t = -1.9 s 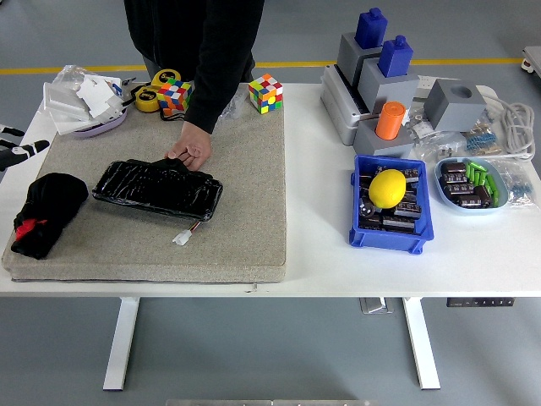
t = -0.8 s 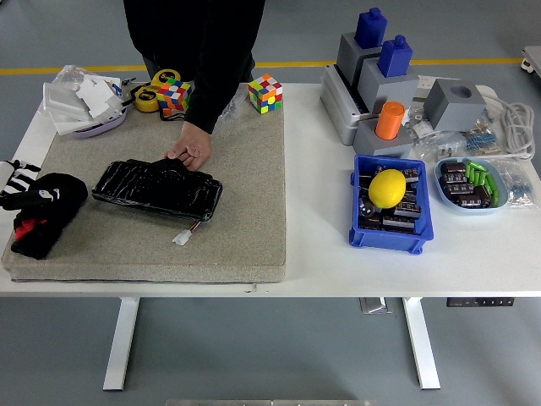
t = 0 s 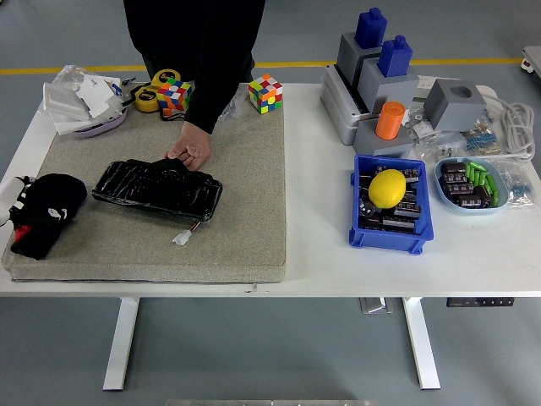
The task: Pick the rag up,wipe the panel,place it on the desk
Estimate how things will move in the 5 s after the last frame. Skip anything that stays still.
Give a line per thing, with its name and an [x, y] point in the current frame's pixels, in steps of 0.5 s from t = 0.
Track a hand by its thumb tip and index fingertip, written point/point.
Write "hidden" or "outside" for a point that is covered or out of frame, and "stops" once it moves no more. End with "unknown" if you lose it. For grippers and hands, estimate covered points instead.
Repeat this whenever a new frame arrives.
black rag with red patch: [48, 214] [51, 217] [52, 218] [47, 217] [25, 186] [48, 173] [85, 171] [107, 168] [133, 174] [161, 179] [188, 192]
robot hand: [67, 214]/[50, 186] [67, 222]/[56, 186] [63, 217]/[57, 186] [60, 214]/[55, 185] [38, 183]/[32, 153] [61, 170]/[55, 140] [97, 167]/[92, 138] [120, 164]/[116, 136] [146, 172]/[144, 142] [177, 178]/[175, 148] [202, 191]/[203, 161]

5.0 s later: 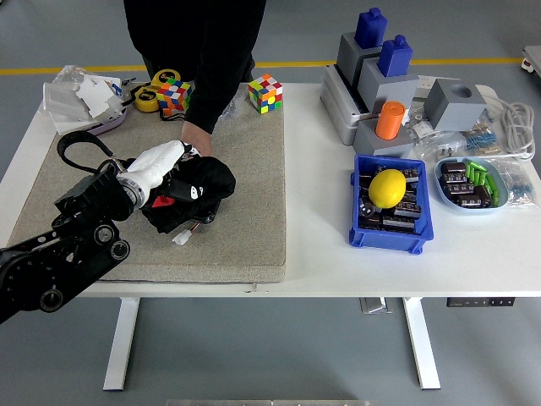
black rag with red patch: [188, 192] [179, 185] [172, 187] [156, 183] [131, 181] [105, 178] [93, 175] [107, 178] [140, 186] [168, 197] [184, 203]
robot hand: [202, 191]/[203, 161] [194, 183]/[194, 154] [184, 186]/[183, 155] [169, 181]/[167, 151] [143, 178]/[140, 148] [117, 175]/[113, 145] [105, 172]/[101, 142] [121, 176]/[116, 145] [154, 185]/[152, 154] [183, 197]/[182, 165] [199, 203]/[201, 171]

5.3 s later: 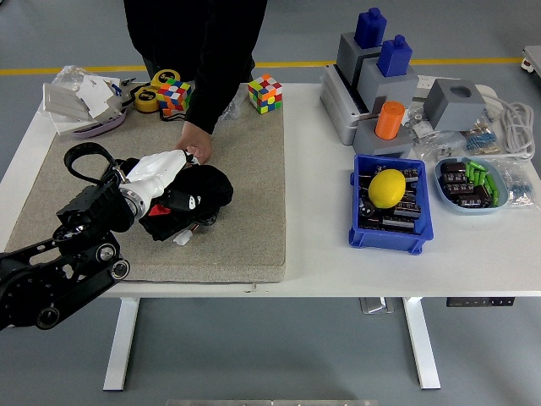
black rag with red patch: [185, 200] [172, 200] [164, 196] [142, 189] [124, 188] [110, 185] [84, 182] [98, 183] [129, 186] [160, 192] [180, 192]
robot hand: [200, 201]/[202, 169] [185, 200]/[186, 167] [176, 195]/[175, 163] [152, 188]/[150, 156] [134, 186]/[132, 155] [123, 184]/[119, 152] [96, 179]/[91, 148] [111, 181]/[106, 150] [143, 184]/[141, 153] [174, 192]/[175, 160] [195, 192]/[196, 160]

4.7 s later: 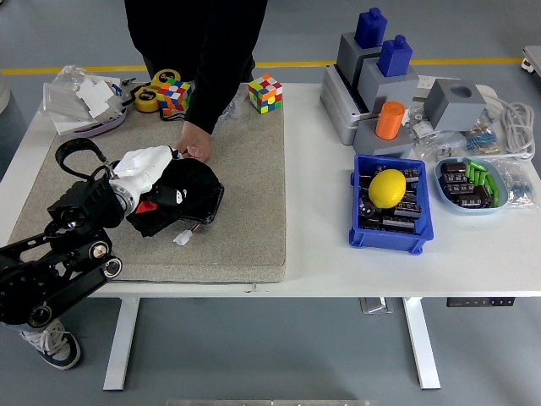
black rag with red patch: [172, 195] [186, 190] [164, 189] [142, 186] [118, 183] [90, 183] [69, 182] [40, 162] [38, 170] [48, 186] [52, 198]
robot hand: [186, 195]/[188, 163] [200, 190]/[201, 158] [178, 188]/[178, 156] [157, 185]/[156, 153] [132, 181]/[131, 150] [103, 180]/[100, 150] [84, 179]/[79, 149] [53, 158]/[46, 128] [52, 166]/[42, 135] [59, 181]/[51, 152] [62, 193]/[54, 164]

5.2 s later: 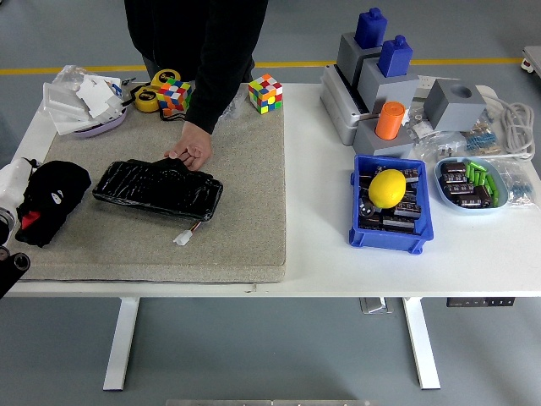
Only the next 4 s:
robot hand: [63, 196]/[53, 167] [70, 200]/[56, 174] [71, 193]/[51, 170] [71, 180]/[44, 161] [70, 156]/[35, 144] [63, 137]/[26, 124] stops
human hand on the left: outside outside outside [95, 58]/[87, 65] [93, 83]/[83, 91] outside outside outside outside

